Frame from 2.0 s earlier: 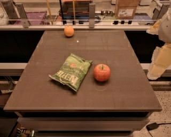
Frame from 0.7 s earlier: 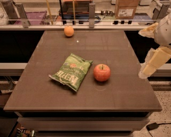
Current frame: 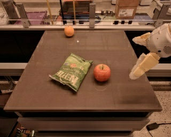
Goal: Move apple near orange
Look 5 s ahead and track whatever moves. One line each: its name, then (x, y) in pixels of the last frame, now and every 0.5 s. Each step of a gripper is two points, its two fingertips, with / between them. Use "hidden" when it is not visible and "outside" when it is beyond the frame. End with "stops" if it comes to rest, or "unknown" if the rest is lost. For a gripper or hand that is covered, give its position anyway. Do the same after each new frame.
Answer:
red apple: (102, 73) (102, 73) (102, 73) (102, 73) (102, 73) (102, 73) (102, 73) (102, 73) (101, 71) stops
robot gripper: (131, 77)/(133, 40) (126, 80)/(129, 45) (121, 83)/(123, 49) (116, 82)/(118, 50) (111, 82)/(114, 51) (109, 84)/(111, 53) (106, 87)/(110, 57) (104, 84)/(107, 58) (100, 77)/(102, 61) stops

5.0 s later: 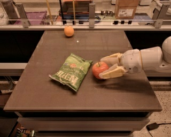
red apple: (100, 70) (105, 67) (106, 64) (105, 54) (102, 45) (99, 38) (95, 32) (91, 31) (88, 31) (88, 29) hidden
robot gripper: (100, 76)/(101, 60) (104, 72)/(105, 57) (106, 69)/(107, 53) (104, 59)/(106, 44) (101, 49)/(104, 35) (98, 41)/(101, 28) (93, 36)/(97, 23) (88, 33)/(94, 21) (84, 30)/(90, 22) (86, 26)/(87, 25) (85, 27)/(86, 25)

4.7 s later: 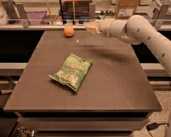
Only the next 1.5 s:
robot gripper: (86, 27)/(87, 25) (85, 27)/(85, 25) (83, 27)/(84, 25) (80, 35)/(92, 19)

